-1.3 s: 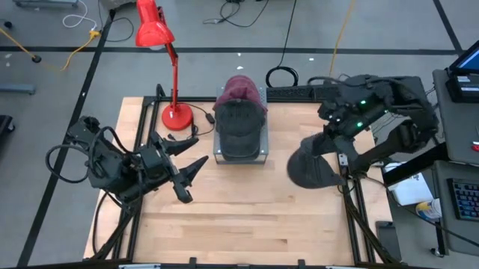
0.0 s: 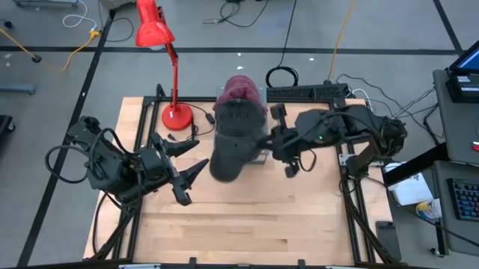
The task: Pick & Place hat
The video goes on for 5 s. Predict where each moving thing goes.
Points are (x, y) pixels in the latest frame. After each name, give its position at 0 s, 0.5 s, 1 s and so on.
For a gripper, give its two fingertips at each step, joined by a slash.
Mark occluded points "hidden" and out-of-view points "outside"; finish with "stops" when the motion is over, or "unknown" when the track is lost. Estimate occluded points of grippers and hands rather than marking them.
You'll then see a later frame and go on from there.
dark gray baseball cap: (237, 152) (238, 146) (239, 140) (240, 134) stops
robot's left gripper: (199, 142)/(208, 159) (199, 142)/(208, 159) (199, 142)/(208, 160) (200, 142)/(209, 160) (200, 142)/(209, 160) (200, 142)/(209, 160) (199, 142)/(208, 159) (199, 141)/(209, 160) (202, 144)/(211, 163) (223, 156)/(225, 177) (223, 156)/(223, 175)
robot's right gripper: (256, 146)/(256, 146) (243, 117)/(242, 116) (243, 112)/(243, 111) (239, 108)/(239, 107) (238, 104)/(238, 103) (237, 108)/(237, 106) (238, 110)/(237, 100) (240, 107)/(244, 92) (254, 112)/(260, 98) (260, 160)/(260, 141) (267, 185)/(265, 168)

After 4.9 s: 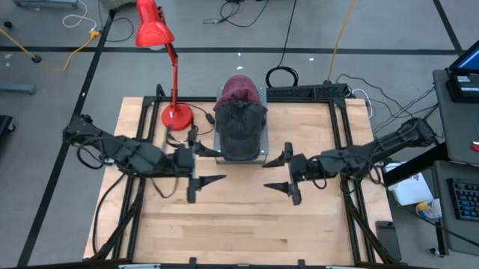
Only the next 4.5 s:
robot's left gripper: (226, 156)/(226, 175) (211, 160)/(211, 177) (198, 163)/(196, 179) (189, 165)/(184, 179) (183, 150)/(181, 164) (178, 149)/(175, 162) (183, 154)/(180, 167) (186, 159)/(183, 171) stops
robot's right gripper: (264, 184)/(262, 167) (283, 190)/(279, 174) (299, 188)/(293, 174) (301, 190)/(295, 176) (303, 183)/(298, 169) stops

